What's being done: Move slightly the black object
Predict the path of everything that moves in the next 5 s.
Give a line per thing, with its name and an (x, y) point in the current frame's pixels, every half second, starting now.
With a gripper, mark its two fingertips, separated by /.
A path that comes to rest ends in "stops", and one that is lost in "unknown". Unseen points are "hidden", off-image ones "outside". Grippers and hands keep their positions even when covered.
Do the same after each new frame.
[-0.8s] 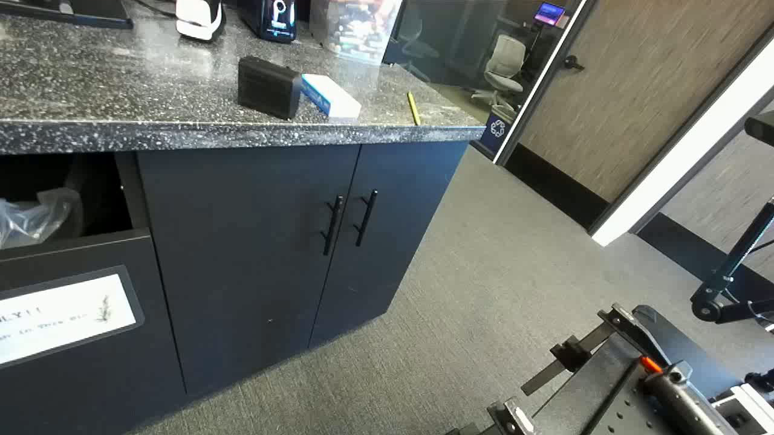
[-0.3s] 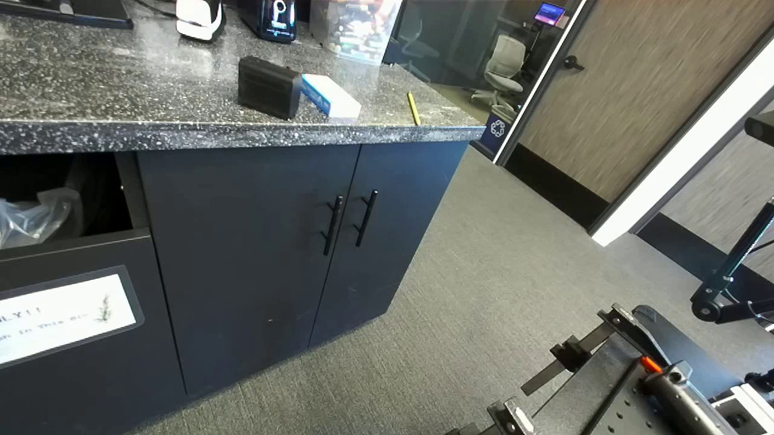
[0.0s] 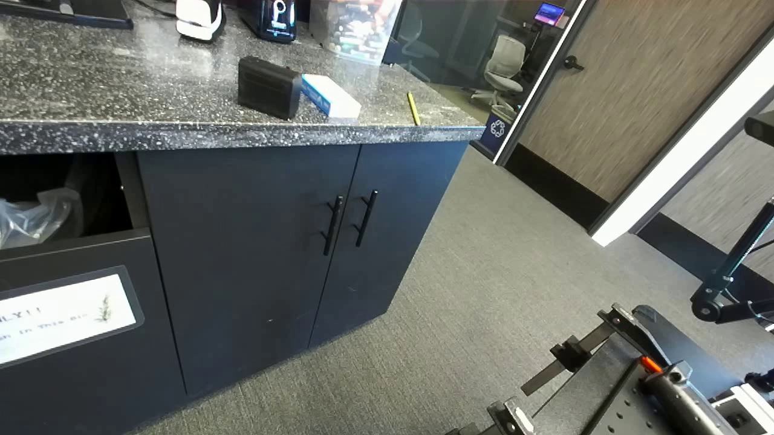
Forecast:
black rectangular battery pack: (269, 87) (269, 87) (269, 87) (269, 87) (269, 87) (269, 88) (260, 84) (237, 70) (213, 56) (221, 74) (229, 93)
black two-finger robot gripper: outside outside outside outside (299, 90)/(345, 80) (261, 94)/(302, 81) (244, 89)/(278, 77) (219, 74)/(253, 62) (193, 59)/(229, 47) (201, 79)/(238, 67) (208, 98)/(247, 87)

